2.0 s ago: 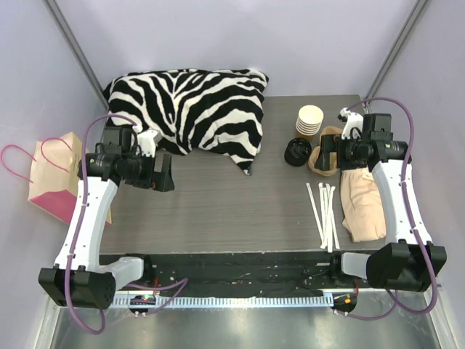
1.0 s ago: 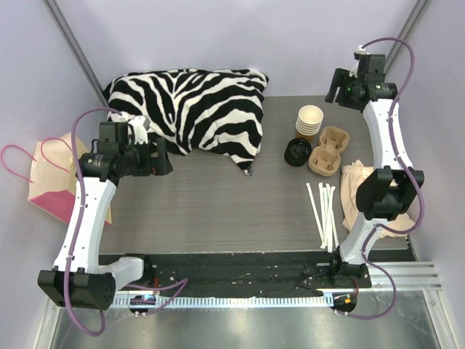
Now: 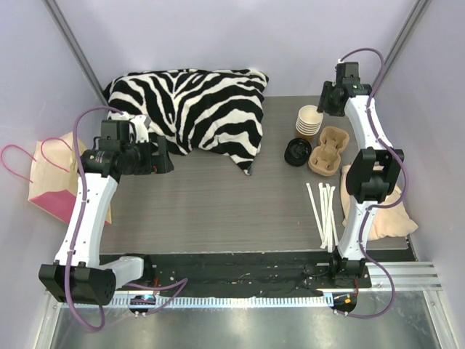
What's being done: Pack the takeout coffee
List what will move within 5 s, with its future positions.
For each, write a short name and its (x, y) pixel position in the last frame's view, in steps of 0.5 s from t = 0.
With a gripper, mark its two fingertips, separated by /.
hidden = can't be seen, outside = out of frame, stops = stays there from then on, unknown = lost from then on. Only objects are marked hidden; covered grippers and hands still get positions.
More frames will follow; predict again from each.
brown paper cup: (309, 121) (309, 121) (307, 118) (307, 117) (306, 116) (300, 117) (293, 119) (288, 123) (288, 119) (289, 110) (280, 99)
stack of paper cups: (307, 126) (307, 126) (307, 124) (306, 123) (305, 122) (298, 124) (291, 126) (286, 130) stops
robot's left gripper: (149, 169)/(173, 167) (149, 169)/(174, 167) (149, 169)/(174, 167) (149, 169)/(174, 167) (150, 168)/(175, 166) (171, 135)/(193, 137) (242, 109)/(256, 110) (270, 108)/(280, 106) (275, 117)/(284, 114) (274, 113)/(285, 109) (251, 78)/(266, 74)
robot's right gripper: (319, 111)/(329, 113) (321, 111)/(325, 112) (321, 113)/(322, 113) (319, 113)/(319, 113) (320, 111)/(320, 111) (315, 109)/(315, 109) (308, 109)/(308, 109) (302, 118)/(302, 118) (301, 115)/(301, 115) (302, 107)/(302, 107) (309, 82)/(309, 82)

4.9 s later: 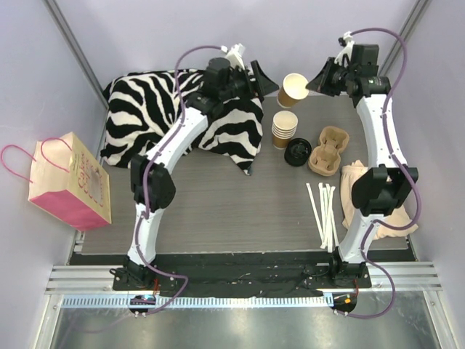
brown paper cup: (293, 90) (251, 120) (223, 178) (221, 197) stops
robot's left gripper: (264, 89)/(278, 85) (193, 92)/(214, 94) (171, 159)/(192, 167) (175, 176)/(194, 181) (177, 174)/(195, 179) (177, 173)/(195, 178) (181, 167)/(198, 171) (182, 166)/(199, 170) stops
robot's right gripper: (308, 87)/(308, 87) (265, 113)/(265, 113) (226, 171)/(226, 171) (227, 184)/(227, 184) (228, 188)/(230, 186) (232, 171)/(246, 161) (304, 128)/(320, 126) (305, 139)/(317, 139) (304, 143)/(313, 142) (301, 144)/(309, 143) (301, 144)/(309, 142)

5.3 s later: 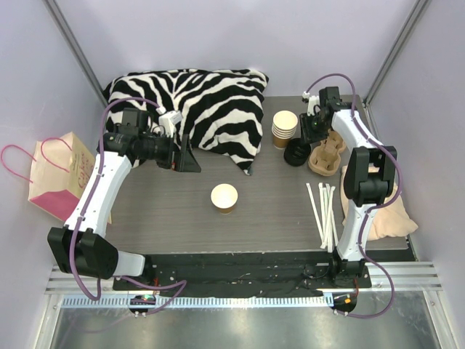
black cup lid: (298, 149) (298, 149) (297, 148) (296, 146) (296, 145) (294, 140) (271, 157) (245, 196) (241, 202) (237, 192) (227, 174)
robot's left gripper: (185, 165)/(201, 169) (185, 165)/(201, 169) (185, 165)/(201, 169) (185, 165)/(201, 169) (185, 166)/(201, 170) (188, 164)/(203, 169) (197, 163)/(207, 184) (229, 188)/(224, 218) (239, 192)/(236, 211) (238, 201)/(238, 207) (227, 178)/(229, 180)
robot's right gripper: (301, 143)/(308, 142) (302, 140)/(309, 139) (302, 143)/(308, 142) (306, 143)/(306, 143) (307, 142)/(307, 142) (304, 139)/(304, 139) (272, 151)/(272, 151) (247, 195)/(247, 195) (242, 204)/(242, 204) (239, 194)/(244, 190) (275, 143)/(286, 139)

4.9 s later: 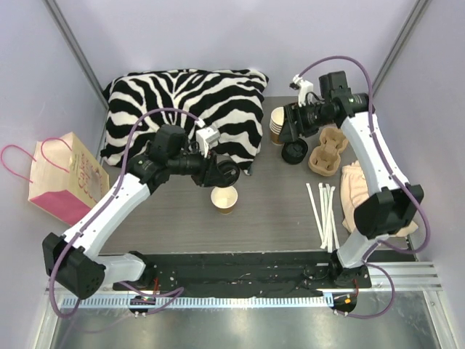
black cup lid: (226, 173) (235, 179) (235, 177) (235, 176) (235, 176) (231, 181) (223, 193) (224, 194) (224, 195) (228, 195) (232, 195)
robot's left gripper: (225, 179)/(228, 182) (233, 184)/(235, 184) (234, 181)/(236, 181) (235, 181)/(236, 180) (226, 181)/(232, 179) (179, 161)/(195, 164) (164, 161)/(181, 159) (162, 161)/(179, 157) (162, 164)/(180, 160) (163, 164)/(180, 160) (170, 168)/(184, 165)
robot's right gripper: (277, 140)/(288, 136) (254, 164)/(263, 157) (244, 172)/(251, 165) (242, 170)/(247, 166) (243, 167)/(243, 167) (236, 177)/(236, 177) (228, 184)/(228, 184) (228, 186)/(228, 186) (228, 187)/(228, 187) (232, 185)/(232, 185) (236, 187)/(238, 182)

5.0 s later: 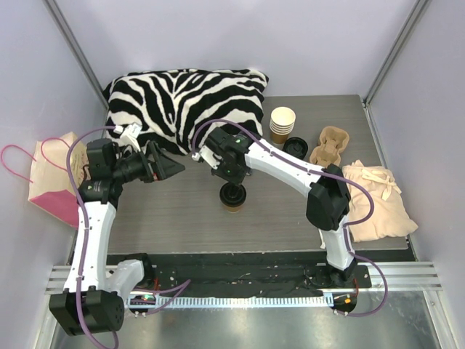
robot's left gripper: (170, 169)/(184, 166) (172, 167)/(185, 165) (181, 175)/(189, 173) (197, 182)/(203, 182) (214, 186)/(216, 187) (225, 192)/(225, 193) (219, 203)/(219, 203) (229, 187)/(229, 188) (228, 195)/(228, 195) (226, 189)/(229, 192) (231, 189)/(235, 192)
robot's right gripper: (236, 186)/(237, 183) (235, 186)/(240, 177) (242, 176)/(243, 176) (232, 193)/(232, 193) (233, 200)/(233, 200) (233, 200)/(233, 200) (233, 199)/(233, 199) (233, 199)/(233, 199) (233, 199)/(233, 199) (230, 184)/(230, 184) (243, 179)/(244, 179)

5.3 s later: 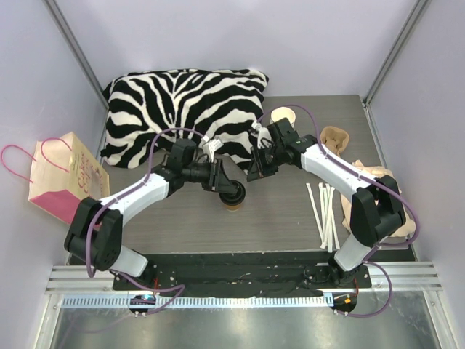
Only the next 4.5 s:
robot's left gripper: (234, 190)/(237, 191) (234, 193)/(235, 192) (235, 193)/(236, 193) (234, 193)/(235, 193) (234, 193)/(235, 193) (234, 193)/(234, 193) (233, 192)/(234, 192) (233, 192)/(234, 192) (233, 191)/(234, 190) (229, 181)/(231, 181)
robot's right gripper: (247, 180)/(248, 180) (239, 180)/(241, 179) (237, 178)/(239, 176) (237, 186)/(238, 186) (237, 183)/(239, 181) (235, 183)/(236, 182) (237, 182)/(241, 179) (237, 191)/(240, 189) (239, 192)/(242, 191) (237, 183)/(240, 182)

